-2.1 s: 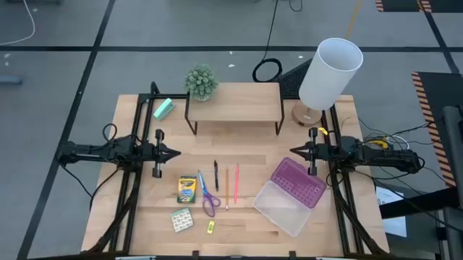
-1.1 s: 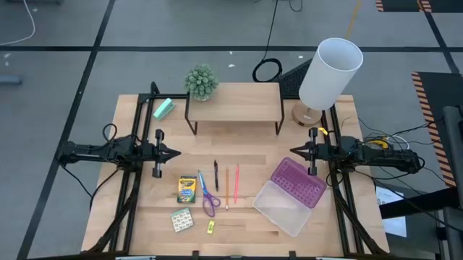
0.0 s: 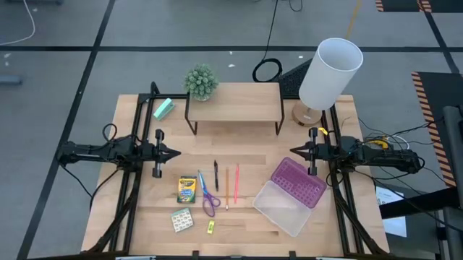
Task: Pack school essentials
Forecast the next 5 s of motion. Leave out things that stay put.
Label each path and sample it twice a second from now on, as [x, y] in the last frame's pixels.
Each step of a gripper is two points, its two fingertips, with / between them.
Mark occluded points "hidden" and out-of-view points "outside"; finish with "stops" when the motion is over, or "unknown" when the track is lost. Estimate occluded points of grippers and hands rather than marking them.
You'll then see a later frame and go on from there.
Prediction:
robot's left gripper: [181, 154]/[181, 154] [181, 154]/[181, 154] [181, 154]/[181, 154] [181, 154]/[181, 154] [181, 154]/[181, 154] [181, 154]/[181, 154] [181, 154]/[181, 154] [181, 154]/[181, 154] [181, 153]/[181, 154] [179, 145]/[179, 145] [200, 156]/[200, 156]
robot's right gripper: [289, 151]/[289, 151] [289, 151]/[289, 151] [289, 151]/[289, 151] [289, 151]/[289, 151] [289, 151]/[289, 151] [292, 145]/[292, 145] [291, 138]/[291, 138] [281, 142]/[281, 142] [279, 143]/[279, 143] stops

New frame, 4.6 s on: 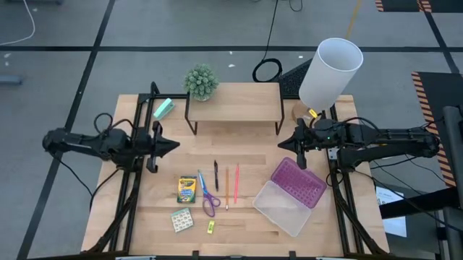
robot's left gripper: [182, 145]/[182, 145] [205, 163]/[205, 163] [212, 171]/[212, 172] [217, 167]/[217, 168] [218, 166]/[218, 166] [218, 165]/[218, 166] [217, 171]/[219, 175] [216, 169]/[221, 173] [211, 176]/[217, 178] stops
robot's right gripper: [278, 145]/[278, 145] [278, 145]/[278, 145] [278, 145]/[278, 145] [275, 144]/[275, 144] [268, 146]/[268, 146] [259, 152]/[259, 152] [258, 153]/[258, 153] [260, 158]/[260, 158] stops

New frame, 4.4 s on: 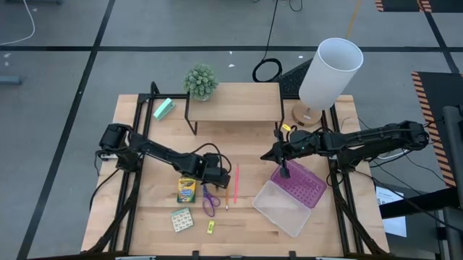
black pen: [216, 176] hidden hidden hidden [220, 166] [226, 153] [241, 148] [252, 152] [259, 152] [262, 154] [261, 156]
robot's left gripper: [213, 175]/[219, 178] [213, 178]/[219, 180] [213, 177]/[215, 178] [213, 176]/[215, 177] [216, 172]/[218, 173] [224, 157]/[226, 159] [242, 149]/[243, 151] [254, 151]/[255, 154] [261, 150]/[261, 153] [264, 152]/[264, 155] [264, 154]/[265, 157]

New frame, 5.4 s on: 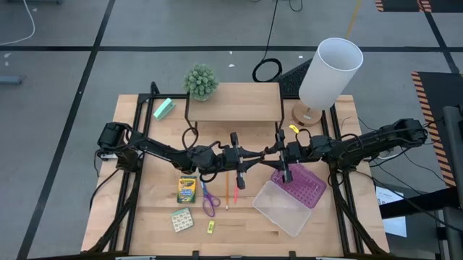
black pen: [261, 157] [262, 156] [264, 155] [269, 157] [276, 160] [282, 163] [284, 188] [286, 197] stops
robot's left gripper: [264, 155]/[265, 157] [264, 155]/[265, 157] [259, 152]/[261, 160] [251, 153]/[254, 164] [250, 154]/[253, 165] stops
robot's right gripper: [259, 161]/[258, 154] [259, 158]/[259, 157] [259, 158]/[259, 156] [267, 154]/[267, 153] [275, 160]/[275, 159] [289, 174]/[289, 173] [295, 199]/[295, 197] [295, 208]/[296, 207] stops

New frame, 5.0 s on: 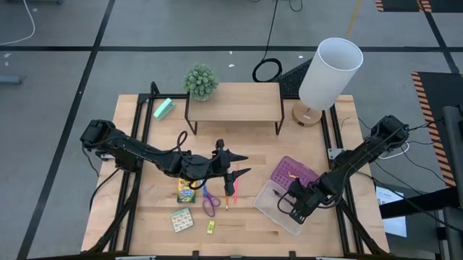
black pen: [286, 200] [281, 208] stops
robot's left gripper: [249, 158]/[251, 168] [248, 159]/[251, 170] [239, 165]/[242, 175] [230, 182]/[234, 191] [232, 189]/[237, 197] [224, 188]/[231, 194] [224, 188]/[231, 193] [223, 190]/[230, 194] [225, 191]/[227, 193] [224, 191]/[225, 192] [224, 188]/[225, 188]
robot's right gripper: [296, 210]/[297, 209] [295, 211]/[298, 208] [292, 205]/[293, 201] [283, 183]/[283, 178] [279, 185]/[279, 179] [276, 186]/[275, 180] [275, 185]/[275, 179] [273, 181]/[273, 175] stops

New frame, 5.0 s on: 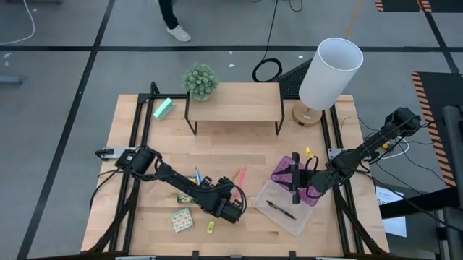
orange pencil: [228, 186] [228, 182] [231, 176] [236, 169] [239, 165] [243, 169] [249, 168] [250, 168] [252, 169] [266, 178] [277, 191]
robot's left gripper: [224, 188]/[225, 188] [225, 183]/[226, 184] [229, 173]/[230, 174] [231, 166]/[232, 167] [235, 167]/[235, 169] [241, 169]/[240, 170] [242, 166]/[242, 168] [242, 167]/[242, 168] [242, 167]/[242, 174] [234, 164]/[236, 174] [230, 160]/[232, 170]
robot's right gripper: [273, 180]/[273, 174] [273, 180]/[273, 174] [273, 180]/[273, 174] [272, 181]/[272, 175] [269, 178]/[269, 168] [264, 173]/[265, 162] [262, 173]/[263, 165] [262, 169]/[263, 168] [263, 169]/[263, 168] [270, 178]/[270, 177] [286, 195]/[286, 194]

